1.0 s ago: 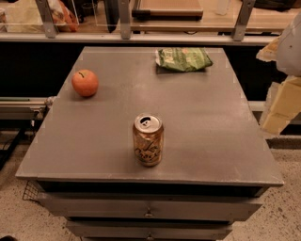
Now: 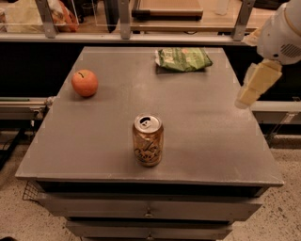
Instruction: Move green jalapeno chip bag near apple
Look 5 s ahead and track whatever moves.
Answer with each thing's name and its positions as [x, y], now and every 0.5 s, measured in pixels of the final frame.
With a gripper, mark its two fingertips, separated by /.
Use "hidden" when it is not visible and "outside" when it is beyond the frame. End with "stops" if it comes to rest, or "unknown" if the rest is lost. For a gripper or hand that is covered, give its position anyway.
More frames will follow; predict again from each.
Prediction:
green jalapeno chip bag: [184, 59] [184, 59] [184, 59] [184, 59] [184, 59] [183, 59] [179, 59] [176, 58] [175, 56] [168, 49] [151, 50]
robot gripper: [241, 105]/[244, 41] [220, 87]/[232, 36] [218, 87]/[231, 35] [203, 80]/[217, 37] [188, 74]/[203, 39] [177, 69]/[193, 42] [178, 68]/[189, 47] [179, 65]/[186, 52] [183, 60]/[185, 55] [176, 51]/[178, 47] [160, 51]/[163, 47]

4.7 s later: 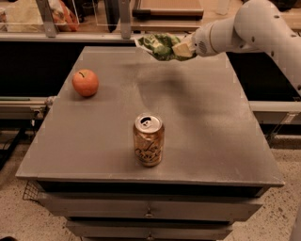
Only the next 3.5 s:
green jalapeno chip bag: [165, 47] [145, 52] [133, 57] [125, 62] [124, 68] [126, 72] stops
robot gripper: [173, 48]/[176, 45] [154, 52]/[157, 49] [143, 56]/[146, 52] [136, 60]/[138, 56] [129, 69]/[136, 56] [124, 80]/[141, 49] [142, 78]/[163, 36] [159, 71]/[181, 29]

